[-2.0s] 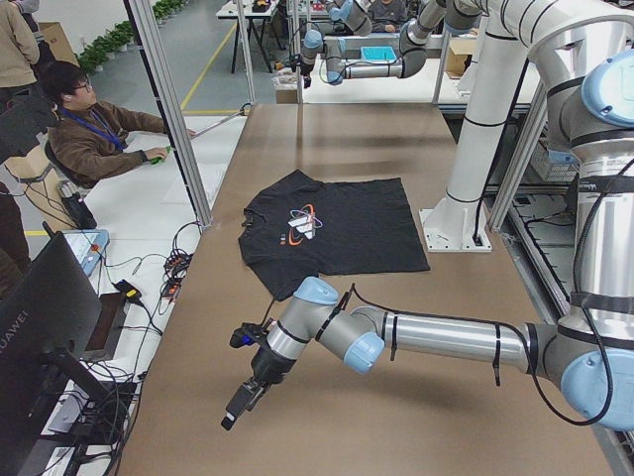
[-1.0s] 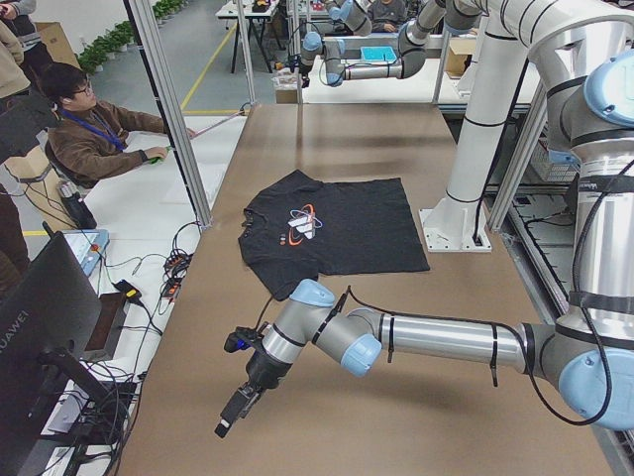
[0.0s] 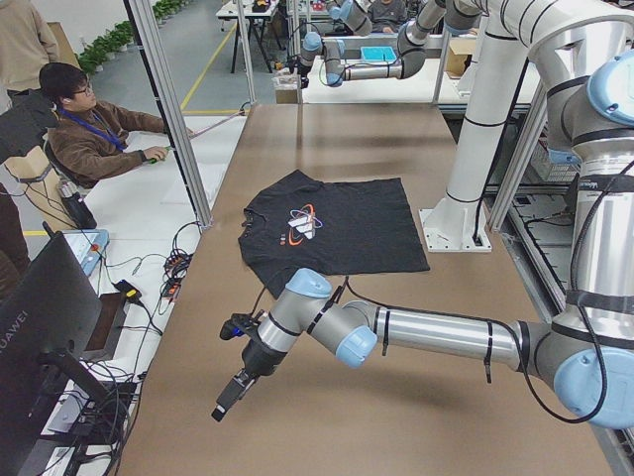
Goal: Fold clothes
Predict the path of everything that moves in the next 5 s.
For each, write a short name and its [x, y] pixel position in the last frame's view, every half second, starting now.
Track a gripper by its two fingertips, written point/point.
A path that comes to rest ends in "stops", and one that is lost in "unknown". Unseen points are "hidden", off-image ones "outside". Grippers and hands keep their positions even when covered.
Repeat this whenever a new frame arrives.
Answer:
left gripper: [213, 416]/[219, 421] [222, 377]/[228, 381] [231, 338]/[237, 341] [240, 319]/[246, 322] [241, 308]/[247, 311] [237, 301]/[244, 304] [239, 296]/[246, 299] [241, 292]/[248, 295] [244, 287]/[251, 290] stops
right gripper: [302, 88]/[306, 88] [299, 94]/[303, 94] [296, 99]/[300, 100] [294, 110]/[298, 111] [293, 126]/[297, 127] [292, 143]/[295, 144] [293, 152]/[297, 153] [295, 159]/[299, 160] [297, 166]/[301, 167] stops

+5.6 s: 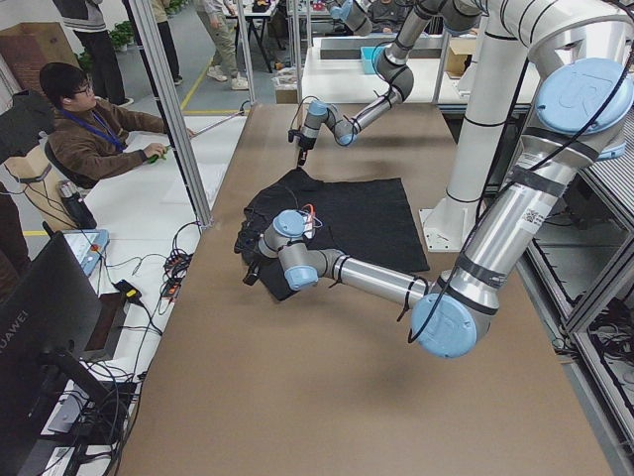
left gripper: [244, 282]/[251, 285] [244, 284]/[251, 287] [245, 286]/[252, 289] [247, 286]/[254, 289] [250, 286]/[257, 289] [254, 287]/[261, 290] [265, 293]/[272, 296] [274, 297]/[280, 300] [278, 298]/[283, 300] stops
right gripper: [298, 167]/[301, 168] [299, 175]/[302, 176] [299, 184]/[302, 185] [297, 187]/[300, 188] [294, 189]/[297, 190] [291, 190]/[295, 191] stops

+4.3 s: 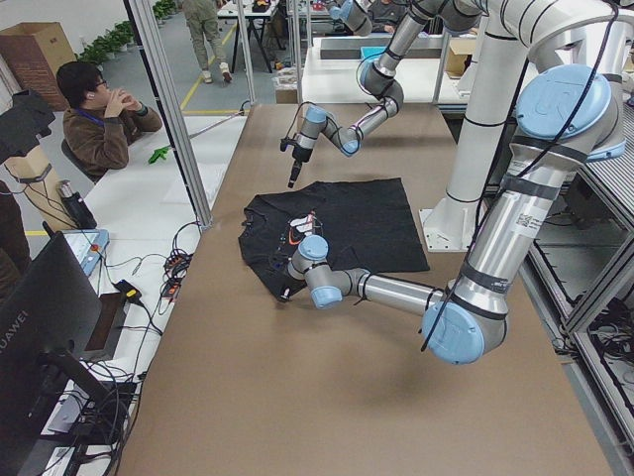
left gripper: [280, 298]/[284, 300] [280, 296]/[284, 298] [281, 279]/[285, 281] [282, 253]/[286, 255] [283, 236]/[287, 238] [283, 224]/[287, 226] [283, 212]/[288, 214] [294, 224]/[299, 225] [307, 240]/[312, 242] [324, 253]/[329, 255] [347, 264]/[352, 265]
right gripper: [288, 187]/[292, 188] [288, 187]/[292, 188] [288, 187]/[292, 188] [288, 187]/[292, 188] [288, 187]/[292, 188] [288, 187]/[292, 188] [288, 187]/[292, 188] [302, 179]/[306, 180] [319, 169]/[322, 170] [335, 161]/[339, 162] [352, 156]/[356, 156]

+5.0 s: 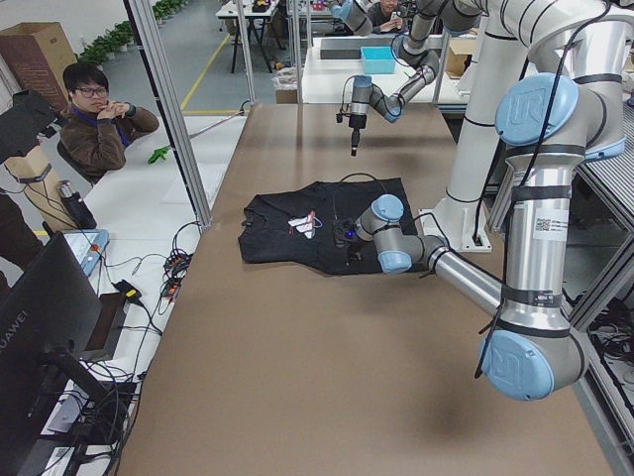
left gripper: [347, 264]/[352, 265] [361, 265]/[366, 266] [368, 266]/[373, 267] [376, 267]/[381, 268] [376, 267]/[381, 268] [379, 267]/[384, 268] [384, 268]/[389, 269] [397, 267]/[402, 269] [417, 264]/[423, 266] [424, 267]/[430, 270] [425, 273]/[431, 277]
right gripper: [352, 156]/[356, 156] [369, 159]/[373, 159] [383, 167]/[387, 166] [397, 175]/[401, 174] [398, 178]/[402, 177] [399, 177]/[402, 177] [399, 175]/[401, 175] stops

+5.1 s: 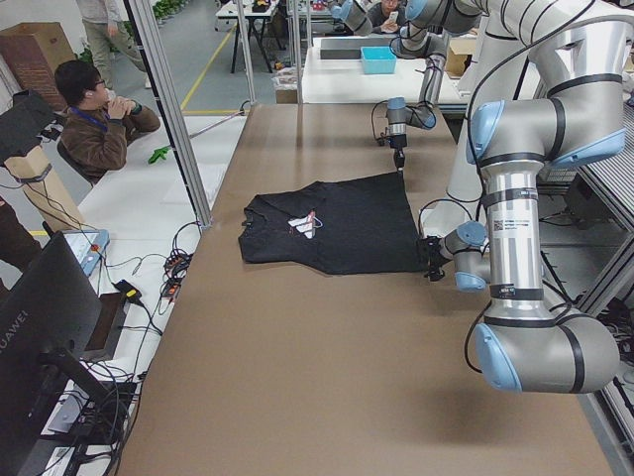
black T-shirt: [338, 226] [338, 226] [339, 225] [342, 224] [350, 220] [353, 219] [342, 220] [327, 222] [319, 223] [312, 224] [308, 225]
left gripper: [425, 275]/[431, 279] [424, 269]/[429, 273] [423, 263]/[428, 267] [424, 254]/[428, 257] [427, 240]/[430, 243] [424, 235]/[427, 238] [388, 231]/[391, 234] [342, 226]/[345, 228] [318, 234]/[321, 236] [297, 245]/[300, 247] [280, 253]/[283, 255]
right gripper: [399, 172]/[402, 172] [399, 170]/[402, 170] [398, 169]/[401, 169] [401, 164]/[404, 164] [408, 152]/[411, 151] [406, 147]/[409, 146] [381, 145]/[384, 145] [350, 143]/[353, 143] [322, 151]/[325, 152] [295, 161]/[298, 162] [288, 161]/[291, 162]

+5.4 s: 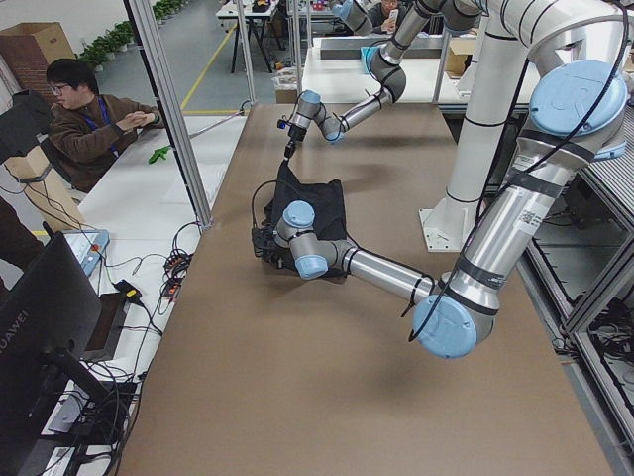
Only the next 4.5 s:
right gripper: [284, 161]/[287, 162] [281, 162]/[284, 163] [283, 164]/[286, 165] [288, 167]/[293, 168] [302, 171]/[307, 172] [320, 176]/[325, 176] [337, 181]/[342, 181] stops

